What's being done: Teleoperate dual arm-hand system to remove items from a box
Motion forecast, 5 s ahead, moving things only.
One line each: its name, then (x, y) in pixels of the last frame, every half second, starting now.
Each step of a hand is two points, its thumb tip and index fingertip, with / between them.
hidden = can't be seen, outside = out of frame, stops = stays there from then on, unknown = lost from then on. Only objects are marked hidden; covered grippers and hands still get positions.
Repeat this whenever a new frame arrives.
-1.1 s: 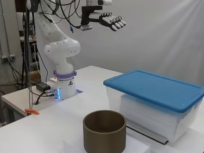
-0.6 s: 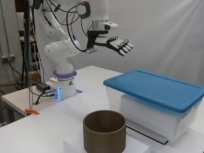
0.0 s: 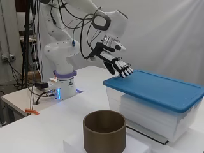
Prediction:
blue plastic lid: (157, 88) (157, 88) (170, 91) (189, 95) hidden hidden hidden hidden hidden hidden hidden
red and white snack packet: hidden hidden hidden hidden (153, 93) (151, 93) (148, 92) (142, 90) (129, 84) (111, 75) (97, 93)
five-fingered robot hand: (113, 74)/(132, 71) (115, 76)/(135, 73) (123, 69)/(137, 69) (136, 55)/(148, 53) (148, 62)/(166, 63) (150, 77)/(169, 83) (141, 80)/(155, 87) (140, 85)/(150, 91) (130, 83)/(138, 87) (113, 76)/(122, 78) (103, 95)/(111, 98)

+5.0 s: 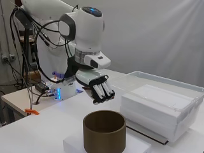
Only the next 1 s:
red and white snack packet: (97, 93) (104, 129) (104, 129)
five-fingered robot hand: (103, 95)/(111, 98) (113, 42)/(124, 34) (120, 45)/(132, 43)

